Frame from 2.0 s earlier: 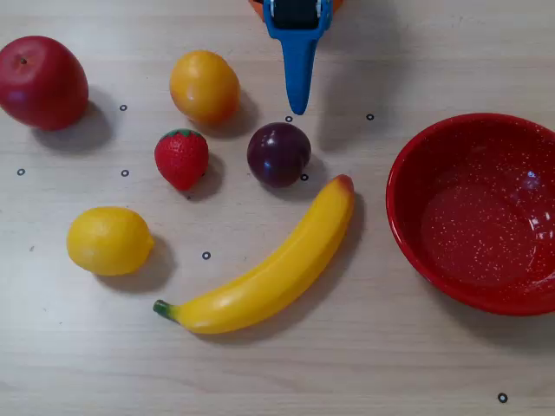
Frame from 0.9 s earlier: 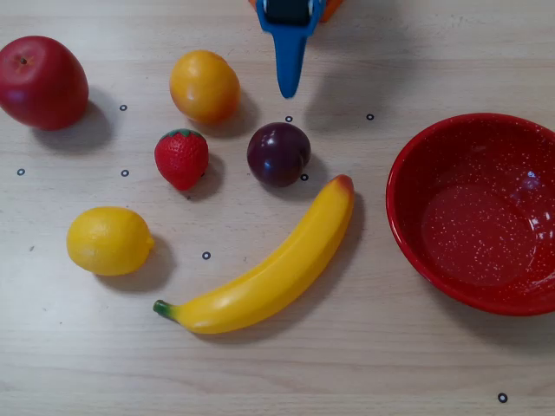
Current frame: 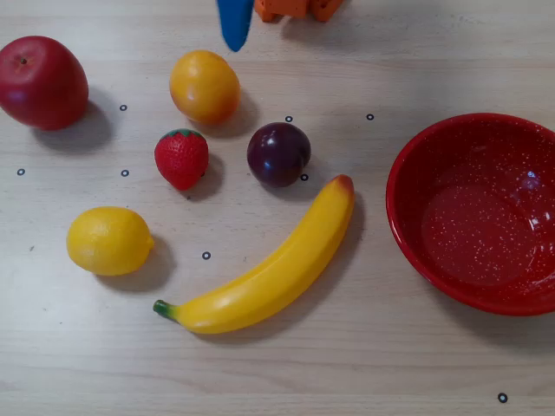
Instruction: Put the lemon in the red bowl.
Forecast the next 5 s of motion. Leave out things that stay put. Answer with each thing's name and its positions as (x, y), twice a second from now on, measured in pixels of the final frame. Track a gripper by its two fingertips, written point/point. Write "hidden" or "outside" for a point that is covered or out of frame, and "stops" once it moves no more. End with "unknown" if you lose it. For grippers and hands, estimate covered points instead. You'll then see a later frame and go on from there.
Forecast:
blue gripper: (235, 50)/(238, 47) (174, 73)/(179, 62) (124, 142)/(136, 102) (80, 217)/(123, 129) (77, 261)/(122, 161) (84, 296)/(121, 196) (85, 302)/(122, 200) (86, 307)/(123, 205) (88, 312)/(124, 209) (93, 304)/(124, 209) (99, 295)/(124, 209)

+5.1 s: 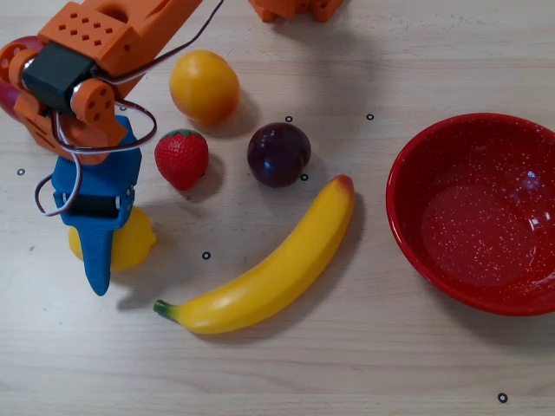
yellow lemon: (111, 237) (113, 235) (118, 228) (134, 195) (170, 139) (326, 94) (479, 106) (520, 166) (510, 206) (510, 234) (520, 250)
blue gripper: (101, 294)/(124, 209) (100, 289)/(122, 206) (104, 278)/(124, 200) (123, 243)/(139, 169) (153, 192)/(173, 118) (318, 149)/(318, 80) (498, 153)/(452, 94) (549, 206)/(481, 154) (537, 230)/(478, 179) (529, 208)/(489, 177) (436, 143)/(424, 120)

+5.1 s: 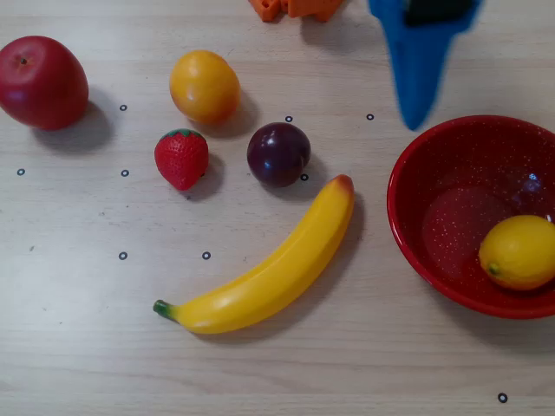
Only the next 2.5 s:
blue gripper: (414, 128)/(407, 106) (361, 127)/(357, 109) (308, 126)/(308, 113) (277, 124)/(279, 114) (277, 120)/(279, 110) (278, 115)/(280, 106)

